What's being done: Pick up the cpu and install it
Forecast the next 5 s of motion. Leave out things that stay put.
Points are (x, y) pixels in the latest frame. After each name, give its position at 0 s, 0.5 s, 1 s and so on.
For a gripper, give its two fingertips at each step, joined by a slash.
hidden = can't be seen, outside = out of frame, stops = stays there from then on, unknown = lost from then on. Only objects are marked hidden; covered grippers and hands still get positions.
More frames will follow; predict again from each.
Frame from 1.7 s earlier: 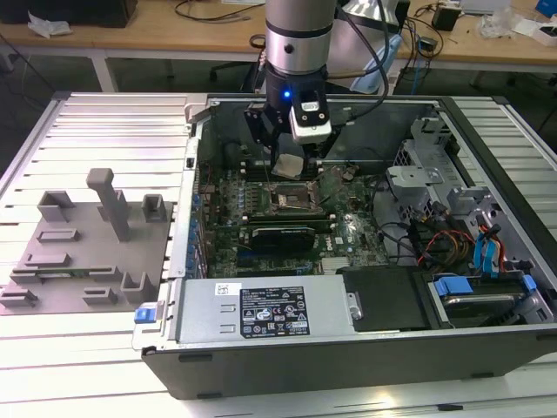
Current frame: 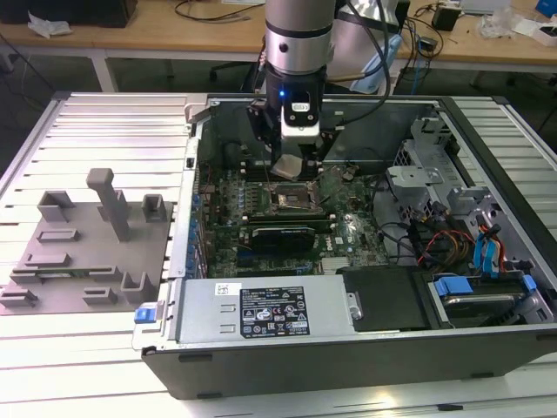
gripper: (303, 174)/(278, 165) (302, 175)/(279, 165) (302, 177)/(279, 164) (301, 178)/(281, 164) (300, 179)/(282, 164) (298, 181)/(283, 164) (297, 182)/(284, 164) (295, 183)/(285, 164) (293, 183)/(286, 165) stops

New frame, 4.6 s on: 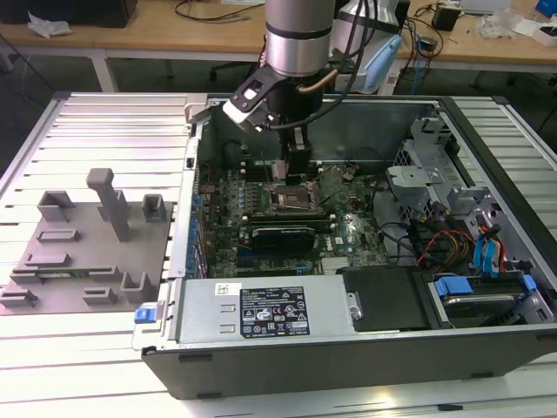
silver CPU chip: (285, 170) (286, 173) (286, 175) (287, 178) (287, 180) (288, 182) (289, 184) (291, 186) (293, 187) (294, 189) (296, 191)
gripper: (291, 184)/(288, 165) (291, 185)/(288, 166) (291, 185)/(288, 167) (292, 192)/(288, 173) (293, 196)/(289, 177) (293, 196)/(289, 178) (294, 199)/(290, 180) (295, 201)/(292, 182) (299, 203)/(295, 184) stops

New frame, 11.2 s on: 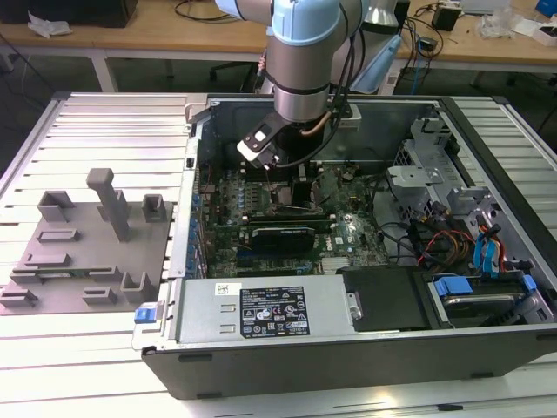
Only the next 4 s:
gripper: (297, 208)/(294, 187) (296, 208)/(293, 187) (297, 206)/(294, 186) (297, 203)/(294, 182) (297, 203)/(294, 183) (296, 199)/(295, 188) (296, 194)/(295, 193) stops

